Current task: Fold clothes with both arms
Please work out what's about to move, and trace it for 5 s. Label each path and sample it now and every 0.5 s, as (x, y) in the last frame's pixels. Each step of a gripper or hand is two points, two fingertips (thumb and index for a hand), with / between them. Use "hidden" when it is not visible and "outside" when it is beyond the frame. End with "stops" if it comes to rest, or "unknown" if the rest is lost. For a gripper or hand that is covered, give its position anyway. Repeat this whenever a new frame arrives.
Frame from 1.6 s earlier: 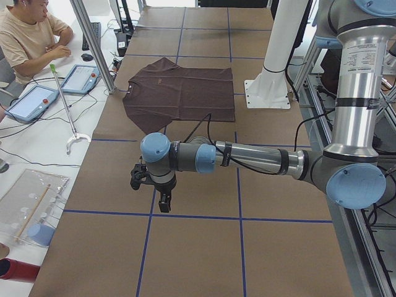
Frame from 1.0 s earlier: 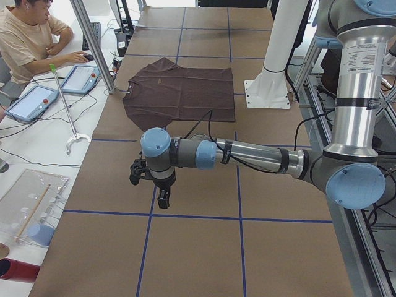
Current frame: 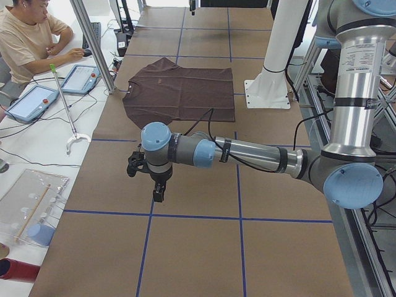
hand on the left: (49, 48)/(48, 53) (56, 46)/(56, 51) (62, 45)/(64, 50) (61, 45)/(61, 50) stops
hand on the right: (79, 50)/(85, 51) (73, 49)/(79, 50) (67, 47)/(73, 50) (73, 49)/(79, 52) (80, 51)/(86, 53) stops
robot's left gripper: (161, 199)/(166, 178) (157, 193)/(163, 173) (158, 186)/(164, 166) (157, 182)/(164, 162) (158, 181)/(164, 161) (158, 180)/(165, 160) (159, 179)/(165, 159) (159, 179)/(165, 159) (159, 179)/(165, 159) (160, 177)/(166, 157) (160, 174)/(166, 154)
robot's right gripper: (194, 16)/(192, 13) (177, 33)/(176, 29) (163, 50)/(166, 46) (159, 58)/(164, 53) (162, 60)/(166, 57) (164, 60)/(165, 59) (164, 59)/(164, 59) (163, 60)/(167, 57) (164, 60)/(166, 58) (164, 60)/(164, 59) (160, 63)/(160, 63)

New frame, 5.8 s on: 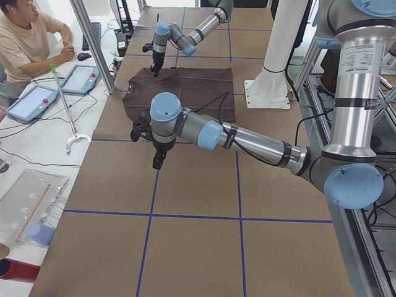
robot's left gripper: (159, 165)/(167, 146) (161, 136)/(168, 119) (156, 130)/(159, 115) (150, 136)/(151, 124) (148, 138)/(149, 127) (149, 138)/(150, 128) (150, 138)/(151, 129) (150, 139)/(151, 130) (150, 136)/(150, 130) (149, 124)/(149, 124) (153, 107)/(153, 107)
robot's right gripper: (156, 78)/(157, 77) (160, 73)/(165, 70) (177, 56)/(183, 54) (182, 50)/(187, 50) stops

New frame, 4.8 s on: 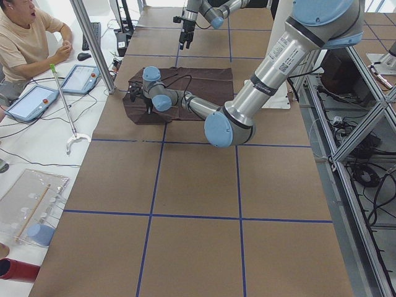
robot's left gripper: (150, 113)/(150, 113) (156, 103)/(156, 103) (156, 102)/(156, 98) (170, 95)/(169, 84) (181, 96)/(180, 84) (185, 96)/(183, 84) (188, 94)/(187, 82) (189, 94)/(188, 81) (189, 94)/(188, 81) stops
robot's right gripper: (182, 51)/(188, 50) (183, 51)/(188, 50) (183, 51)/(188, 50) (189, 52)/(195, 51) (212, 59)/(219, 56) (227, 67)/(233, 63) (229, 70)/(235, 66) (229, 72)/(234, 67) (228, 72)/(233, 68) (229, 71)/(232, 69) (230, 69)/(230, 69)

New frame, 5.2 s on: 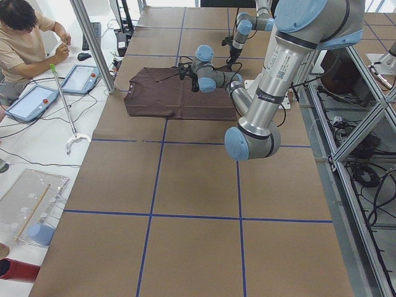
hand on the left: (62, 40)/(66, 44) (41, 29)/(41, 29) (29, 24)/(28, 22) (39, 32)/(40, 32) (50, 39)/(52, 42) (59, 43)/(62, 47) (67, 43)/(70, 47) (66, 42)/(69, 47) (65, 42)/(69, 46) (65, 42)/(70, 46) (67, 42)/(72, 46)
robot's left gripper: (194, 91)/(192, 78) (215, 105)/(212, 93) (229, 116)/(224, 105) (231, 122)/(227, 112) (233, 122)/(229, 113) (235, 122)/(231, 114) (234, 121)/(232, 116) (235, 117)/(234, 117) (236, 112)/(236, 112) (242, 108)/(242, 107) (237, 99)/(237, 99)
robot's right gripper: (229, 69)/(229, 69) (229, 69)/(229, 68) (229, 69)/(229, 68) (229, 69)/(229, 68) (229, 68)/(229, 68) (229, 68)/(229, 68) (229, 68)/(229, 68) (229, 68)/(229, 68) (229, 67)/(229, 67) (233, 62)/(233, 61) (226, 57)/(226, 57)

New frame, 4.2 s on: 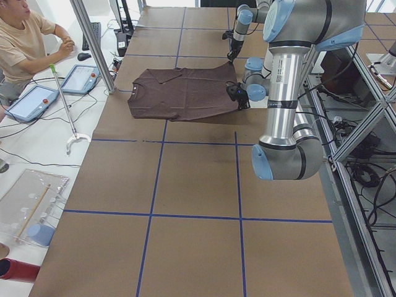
dark brown T-shirt: (185, 93) (182, 94) (178, 94) (172, 95) (168, 95) (165, 95) stops
hand on the left: (64, 42)/(69, 46) (66, 42)/(71, 46) (68, 42)/(74, 46) (68, 41)/(74, 46) (68, 41)/(74, 46) (68, 41)/(74, 45) (69, 41)/(76, 44) stops
robot's left gripper: (239, 110)/(239, 110) (243, 104)/(243, 104) (220, 95)/(220, 95) (185, 100)/(184, 100) (164, 104)/(164, 104) (152, 111)/(152, 111) (147, 113)/(147, 113) (147, 115)/(146, 114) (150, 116)/(148, 110) (154, 113)/(153, 106) (155, 110)/(154, 103)
robot's right gripper: (231, 65)/(231, 65) (232, 59)/(233, 59) (215, 57)/(215, 57) (187, 58)/(187, 58) (170, 60)/(170, 60) (159, 65)/(160, 65) (155, 66)/(156, 66) (154, 67)/(155, 67) (154, 67)/(158, 64) (169, 63)/(174, 60) (179, 64)/(186, 62)

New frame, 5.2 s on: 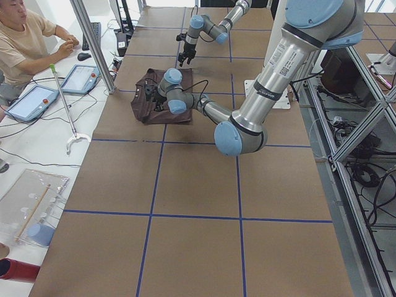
dark brown T-shirt: (164, 97) (164, 97) (171, 94) (180, 91) (188, 88) (197, 87) (206, 86) stops
hand on the left: (70, 41)/(77, 44) (70, 41)/(77, 44) (70, 41)/(77, 45) (70, 41)/(77, 45) (70, 41)/(77, 45) (70, 41)/(78, 45) (70, 41)/(78, 45) (70, 41)/(78, 45) (70, 41)/(78, 46) (68, 40)/(74, 44) (65, 38)/(69, 42)
hand on the right: (69, 42)/(75, 45) (70, 43)/(76, 45) (69, 43)/(75, 45) (68, 42)/(74, 44) (67, 41)/(73, 43) (69, 42)/(75, 44) (70, 43)/(76, 46) (70, 43)/(76, 45) (70, 43)/(76, 45) (67, 39)/(74, 42) (64, 35)/(72, 40)
robot's left gripper: (155, 110)/(154, 102) (155, 108)/(154, 100) (155, 108)/(154, 99) (156, 105)/(154, 96) (161, 96)/(159, 86) (168, 95)/(166, 83) (183, 105)/(179, 94) (200, 116)/(196, 107) (204, 117)/(201, 109) (205, 115)/(203, 111) (194, 111)/(194, 111)
robot's right gripper: (182, 67)/(188, 65) (185, 70)/(192, 68) (188, 71)/(191, 70) (193, 69)/(194, 68) (224, 63)/(224, 63) (241, 63)/(243, 62) (227, 57)/(234, 54) (216, 55)/(224, 53) (215, 56)/(222, 54) stops

